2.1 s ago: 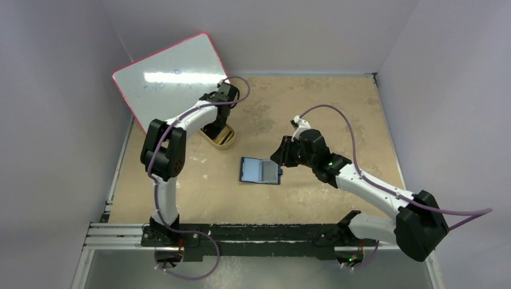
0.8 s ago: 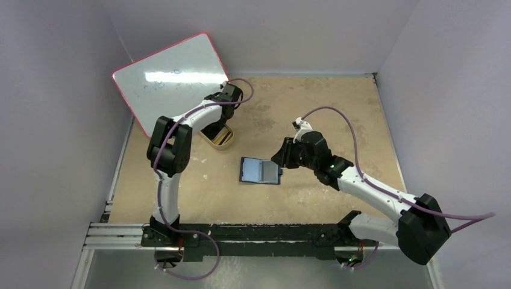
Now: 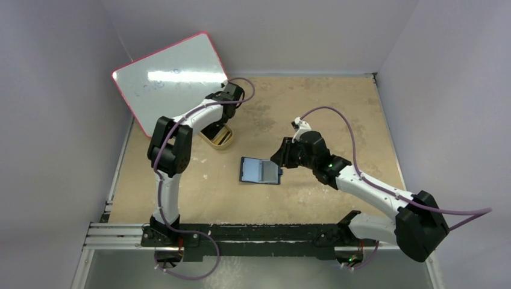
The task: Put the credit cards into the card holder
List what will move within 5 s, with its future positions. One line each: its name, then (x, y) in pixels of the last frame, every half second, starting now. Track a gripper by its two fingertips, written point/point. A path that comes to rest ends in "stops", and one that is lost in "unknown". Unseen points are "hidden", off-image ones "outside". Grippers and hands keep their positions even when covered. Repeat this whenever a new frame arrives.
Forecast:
black credit card with chip: hidden hidden hidden (251, 160) (253, 163) (256, 168) (258, 170) stops
robot's left gripper: (203, 117)/(207, 119) (209, 121)/(210, 121) (222, 122)/(223, 122) (248, 156)/(249, 155) (254, 165)/(255, 165) (255, 168)/(256, 168) (257, 170)/(258, 170) (259, 170)/(259, 169) (254, 171)/(258, 169) (257, 170)/(258, 170) (259, 169)/(260, 169)
robot's right gripper: (271, 158)/(276, 157) (271, 158)/(275, 158) (270, 163)/(274, 163) (272, 168)/(276, 168) (271, 169)/(275, 169) (273, 168)/(276, 168) (273, 169)/(277, 169) (273, 168)/(277, 168) (275, 170)/(278, 170) stops

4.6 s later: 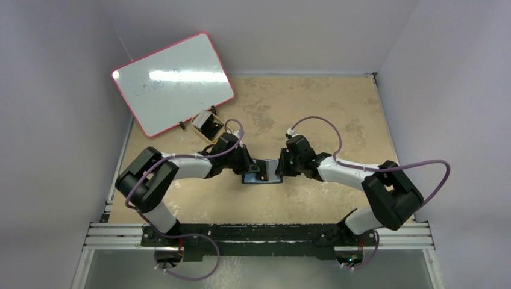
black credit card with chip: (261, 169) (262, 169) (262, 169) (264, 170) (269, 171) (271, 172) (271, 172) (276, 173) stops
robot's left gripper: (258, 170)/(259, 170) (260, 169)/(261, 169) (258, 170)/(261, 168) (259, 169)/(260, 169) (265, 172)/(267, 171) (260, 170)/(266, 168) (263, 170)/(269, 168) (270, 170)/(275, 169) (272, 169)/(276, 166) (269, 170)/(276, 167) (233, 139)/(243, 137)

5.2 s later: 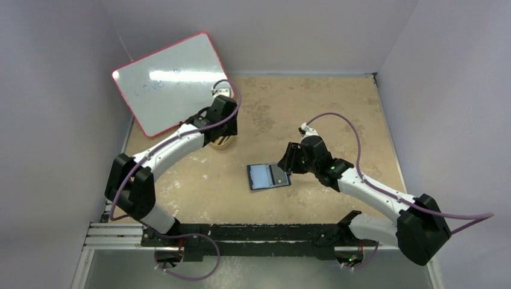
robot's left gripper: (220, 129)/(233, 128) (202, 117)/(215, 120) (197, 115)/(209, 120) (196, 115)/(207, 120) (197, 115)/(207, 120) (200, 118)/(205, 120) (201, 115)/(204, 116) (201, 115)/(202, 116) (204, 113)/(205, 114) (216, 114)/(217, 114) (237, 132)/(238, 131)
robot's right gripper: (279, 164)/(287, 164) (279, 163)/(288, 163) (278, 161)/(287, 161) (278, 161)/(287, 161) (278, 161)/(287, 161) (278, 161)/(287, 161) (278, 161)/(287, 161) (278, 161)/(287, 161) (277, 163)/(286, 164) (277, 170)/(287, 171) (272, 172)/(281, 173)

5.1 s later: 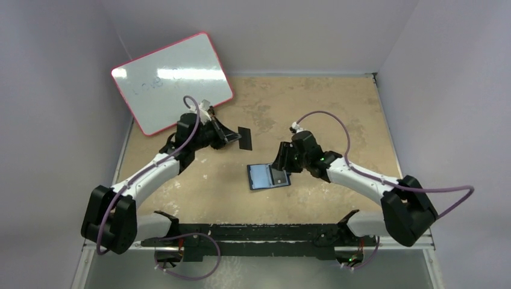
plain black credit card: (245, 138) (252, 142) (258, 146) (266, 151) (273, 162) (276, 170) stops
robot's left gripper: (240, 136)/(240, 135) (241, 139)/(241, 138) (254, 147)/(254, 146) (247, 156)/(251, 152) (243, 180)/(248, 176) (248, 178)/(251, 175) stops
robot's right gripper: (272, 166)/(281, 167) (263, 141)/(267, 141) (259, 140)/(261, 140) (265, 141)/(265, 141) (273, 158)/(273, 158) (274, 161)/(274, 161) (272, 161)/(272, 161) (270, 161)/(270, 161) (271, 163)/(271, 163) stops

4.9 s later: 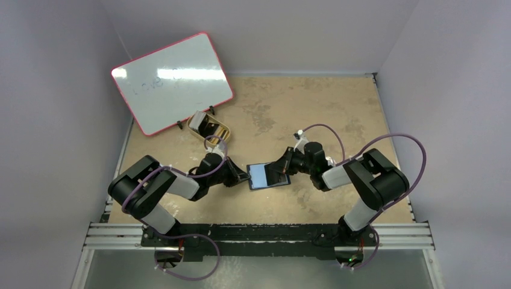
robot's right gripper: (270, 166)/(270, 166) (269, 166)/(269, 166) (268, 166)/(268, 166) (269, 157)/(269, 157) (270, 155)/(270, 155) (271, 161)/(271, 161) (269, 164)/(269, 164) (268, 165)/(268, 165) (266, 165)/(267, 165) (273, 162)/(279, 163) (270, 166)/(276, 166)

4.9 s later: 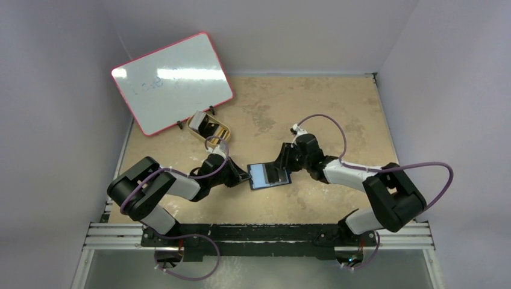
dark folding card holder: (270, 175) (269, 175) (268, 175) (258, 172) (248, 170) (243, 171) (239, 171) (239, 171) (237, 170) (235, 171) (242, 170)
black credit card with chip: (279, 173) (279, 173) (277, 173) (268, 170) (257, 170) (252, 171) (248, 171) stops
plain black credit card: (271, 172) (266, 173) (259, 174) (249, 171) (240, 169) (235, 170) (230, 170) (230, 170) (228, 169) (227, 170) (235, 168)
robot's left gripper: (250, 175)/(250, 175) (250, 175)/(250, 175) (249, 176)/(249, 175) (241, 172)/(242, 171) (231, 167)/(232, 166) (224, 169)/(225, 169) (220, 169)/(221, 168) (220, 168)/(221, 168) (219, 168)/(220, 167) (217, 169)/(218, 168) (230, 164)/(232, 162)
robot's right gripper: (273, 165)/(279, 165) (264, 172)/(269, 171) (260, 174)/(264, 174) (255, 175)/(259, 175) (254, 161)/(259, 156) (258, 164)/(262, 158) (256, 172)/(259, 165) (255, 173)/(256, 166) (254, 168)/(255, 167) (252, 167)/(252, 166) (250, 169)/(250, 168)

